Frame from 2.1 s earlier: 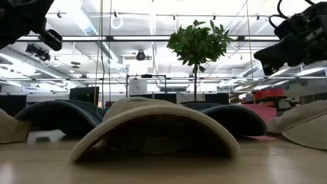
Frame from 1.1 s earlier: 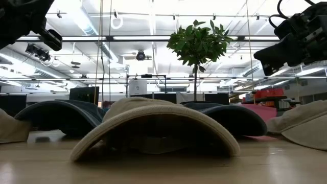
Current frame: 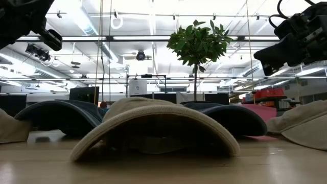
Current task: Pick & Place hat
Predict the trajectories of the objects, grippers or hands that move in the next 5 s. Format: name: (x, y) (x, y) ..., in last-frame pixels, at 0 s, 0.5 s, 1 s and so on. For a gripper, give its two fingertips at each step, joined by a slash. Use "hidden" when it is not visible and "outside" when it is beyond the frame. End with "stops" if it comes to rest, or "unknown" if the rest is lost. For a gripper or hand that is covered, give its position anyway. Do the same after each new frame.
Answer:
robot's left gripper: outside outside outside outside outside outside outside outside (64, 0)/(64, 0) stops
robot's right gripper: (257, 55)/(255, 56) (257, 55)/(255, 56) (257, 55)/(255, 56) (257, 55)/(255, 56) (257, 54)/(255, 56) (256, 49)/(254, 51) (260, 1)/(258, 5) outside outside outside outside

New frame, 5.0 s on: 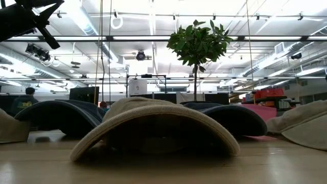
robot's left gripper: (65, 1)/(65, 1) outside outside outside (67, 3)/(67, 3) (68, 3)/(67, 3) (68, 4)/(68, 4) (69, 6)/(69, 6) stops

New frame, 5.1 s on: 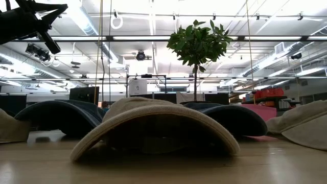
tan baseball cap: (306, 125) (304, 124) (304, 116) (300, 103) (284, 79) (261, 70) (222, 50) (188, 33) (192, 44) (206, 66) (223, 83)
tan baseball cap: (154, 130) (154, 130) (152, 130) (137, 130) (112, 130) (107, 130) stops
navy baseball cap: (223, 120) (222, 120) (220, 121) (210, 122) (198, 122) stops
robot's right gripper: outside outside outside outside outside outside outside outside outside (221, 26)/(221, 26) (233, 53)/(233, 53)

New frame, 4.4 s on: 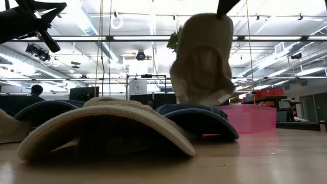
tan baseball cap: (203, 62) (220, 80) (235, 95) (240, 100) (236, 98) (243, 105) (250, 111) (249, 120) stops
pink plastic bin: (241, 119) (241, 119) (242, 119) (247, 119) (246, 119) (250, 119) (253, 119) stops
robot's right gripper: (220, 20)/(220, 20) (231, 48)/(231, 48) (243, 67)/(243, 67) (246, 72)/(246, 72) (238, 68)/(238, 68) (259, 86)/(259, 86) (257, 92)/(257, 92) (240, 106)/(244, 101) (241, 89)/(253, 85) (234, 73)/(251, 76) (230, 74)/(247, 77)

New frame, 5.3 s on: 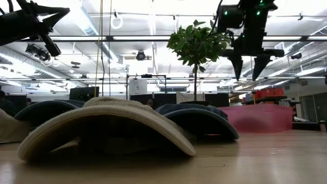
robot's left gripper: (71, 10)/(71, 10) (71, 11)/(71, 10) (72, 12)/(72, 12) (73, 14)/(73, 14) (73, 15)/(73, 14) (73, 15)/(73, 14) (73, 13)/(73, 13) (73, 13)/(73, 13) (74, 16)/(74, 16) (67, 3)/(67, 3) outside
robot's right gripper: (238, 81)/(254, 81) (245, 96)/(256, 93) (249, 105)/(259, 102) (240, 110)/(251, 113) (239, 104)/(251, 107) (226, 81)/(238, 87) (210, 55)/(219, 66) (202, 37)/(209, 51) (202, 38)/(210, 52) stops

